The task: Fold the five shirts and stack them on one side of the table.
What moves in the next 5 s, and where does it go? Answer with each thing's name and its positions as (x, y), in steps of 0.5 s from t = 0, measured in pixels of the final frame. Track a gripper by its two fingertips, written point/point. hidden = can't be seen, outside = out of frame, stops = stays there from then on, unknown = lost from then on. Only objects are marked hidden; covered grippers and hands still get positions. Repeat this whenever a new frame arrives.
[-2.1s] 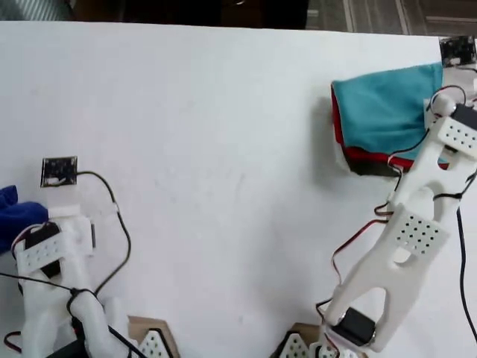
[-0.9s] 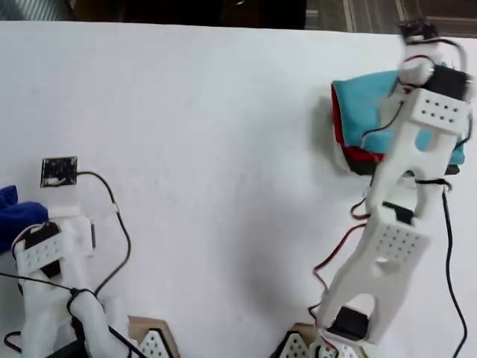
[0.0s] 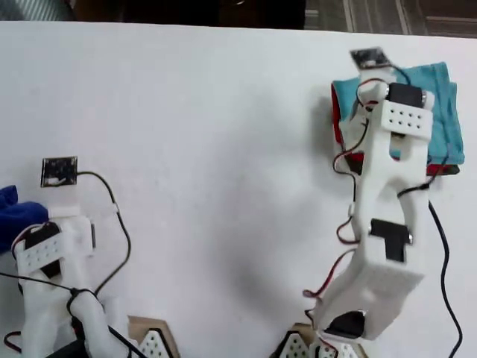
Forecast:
dark blue printed shirt: (15, 220) (15, 220) (15, 220) (15, 220) (15, 220) (15, 220) (15, 220) (15, 220) hidden (63, 168) (133, 127)
left gripper: (60, 222)/(70, 222) (60, 222)/(70, 222) (60, 222)/(70, 222) (56, 223)/(68, 223) outside (9, 210)/(41, 213) (8, 213)/(29, 215) (12, 211)/(22, 213) (41, 173)/(48, 176) (92, 78)/(100, 81) (103, 24)/(112, 27)
right gripper: (364, 118)/(376, 116) (365, 122)/(375, 120) (366, 122)/(375, 121) (353, 146)/(362, 144) (322, 198)/(331, 196) (310, 226)/(317, 223) (309, 231)/(316, 228) stops

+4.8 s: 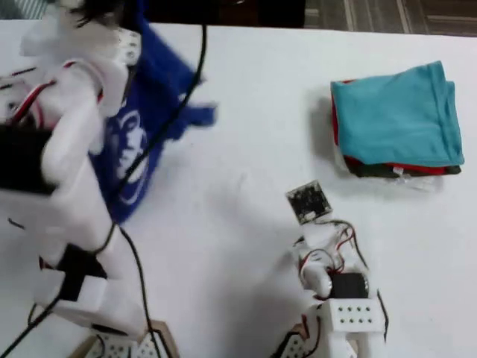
dark blue printed shirt: (134, 116) (131, 149) (120, 171) (107, 171) (107, 171) (107, 171) (106, 171) (106, 171) (105, 171) (108, 170) (112, 169)
left gripper: (123, 6)/(133, 9) (64, 61)/(72, 64) (25, 97)/(32, 101) outside outside outside outside outside outside outside (0, 133)/(6, 136)
right gripper: (309, 232)/(317, 229) (310, 229)/(318, 226) (283, 214)/(293, 210) (208, 176)/(225, 166) (169, 166)/(191, 152) (159, 169)/(181, 154) (159, 168)/(176, 156) (158, 166)/(171, 158) (158, 165)/(165, 160) (175, 150)/(181, 145) (196, 131)/(202, 127)

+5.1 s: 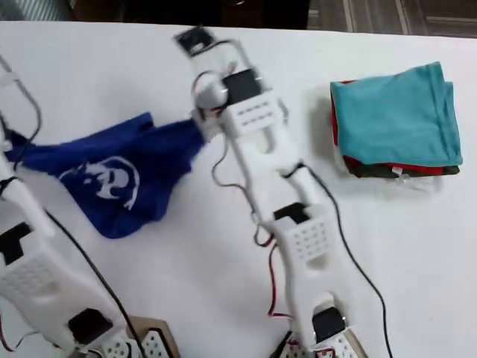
dark blue printed shirt: (113, 169) (145, 131) (216, 142) (219, 144) (221, 146) (223, 148) stops
left gripper: (0, 133)/(6, 136) (24, 67)/(31, 72) (26, 75)/(48, 79) (89, 106)/(107, 119) (152, 138)/(165, 159) (161, 144)/(172, 166) (135, 133)/(147, 152) (145, 139)/(154, 158) (164, 150)/(170, 174) (174, 155)/(178, 180) (165, 143)/(176, 161)
right gripper: (200, 127)/(206, 123) (261, 63)/(269, 60) (315, 39)/(323, 35) (323, 49)/(332, 45) (332, 59)/(341, 56) (329, 64)/(338, 61) (318, 65)/(327, 63) (316, 62)/(325, 60) (316, 58)/(325, 56) stops

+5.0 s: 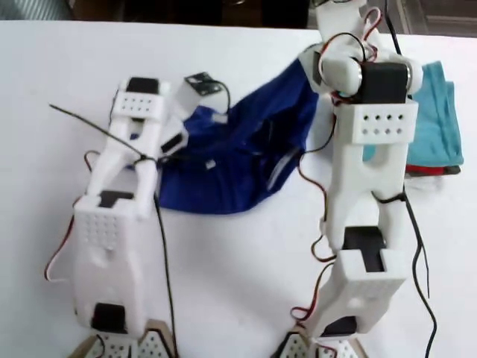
dark blue printed shirt: (225, 150) (225, 150) (225, 150) (225, 151) (222, 154) (218, 158) stops
left gripper: (165, 143)/(176, 161) (172, 146)/(179, 168) (173, 146)/(179, 169) (160, 138)/(171, 159) (146, 129)/(161, 147) (137, 121)/(154, 136) (139, 112)/(158, 125) (153, 123)/(170, 140) (161, 124)/(180, 140) (168, 125)/(187, 141) (168, 127)/(184, 145)
right gripper: (316, 57)/(325, 55) (316, 57)/(325, 55) (316, 57)/(325, 55) (314, 61)/(323, 59) (311, 82)/(319, 80) (313, 122)/(321, 120) (325, 161)/(332, 159) (327, 159)/(335, 157) (325, 162)/(332, 160) stops

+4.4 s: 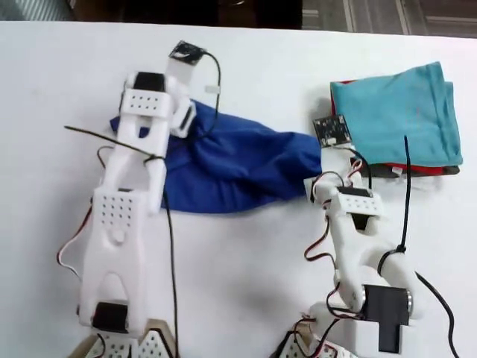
dark blue printed shirt: (215, 158) (216, 158) (216, 157) (217, 157) (218, 157) (217, 157) (217, 157) (217, 155) (217, 153) (221, 138) (225, 116)
left gripper: (168, 125)/(187, 140) (168, 127)/(185, 145) (169, 129)/(183, 149) (175, 130)/(187, 150) (183, 130)/(195, 149) (173, 136)/(183, 156) (172, 142)/(180, 154) (169, 132)/(175, 141) (165, 121)/(170, 128) (139, 97)/(144, 102) (98, 62)/(103, 68)
right gripper: (323, 164)/(330, 163) (323, 164)/(330, 163) (323, 164)/(330, 163) (323, 164)/(330, 163) (323, 164)/(330, 163) (323, 164)/(330, 163) (323, 164)/(330, 163) (323, 162)/(330, 161) (323, 160)/(330, 159) (337, 114)/(346, 112) (362, 39)/(372, 36)

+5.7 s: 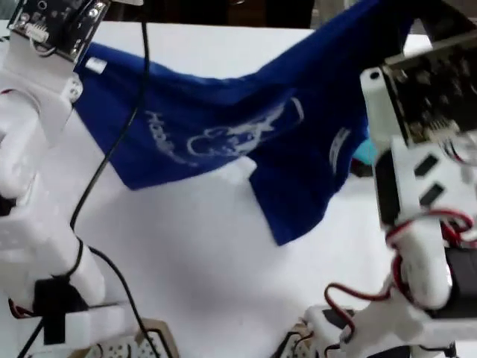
dark blue printed shirt: (250, 118) (251, 119) (251, 125) (239, 152) (227, 179) (225, 178) (222, 178) (220, 177) (221, 183) (223, 189) (227, 195)
left gripper: (72, 61)/(77, 67) (54, 76)/(59, 84) (48, 81)/(53, 88) (52, 89)/(58, 97) (57, 98)/(63, 105) (79, 102)/(84, 108) (101, 105)/(106, 110) (123, 108)/(128, 113) (118, 119)/(124, 124) (114, 145)/(120, 150) (117, 193)/(123, 198)
right gripper: (410, 2)/(423, 0) (417, 6)/(432, 4) (427, 19)/(443, 16) (386, 22)/(399, 18) (344, 24)/(356, 20) (325, 44)/(335, 40) (307, 63)/(315, 60) (288, 83)/(295, 81) (299, 92)/(307, 89) (308, 116)/(316, 113) (317, 157)/(325, 154)

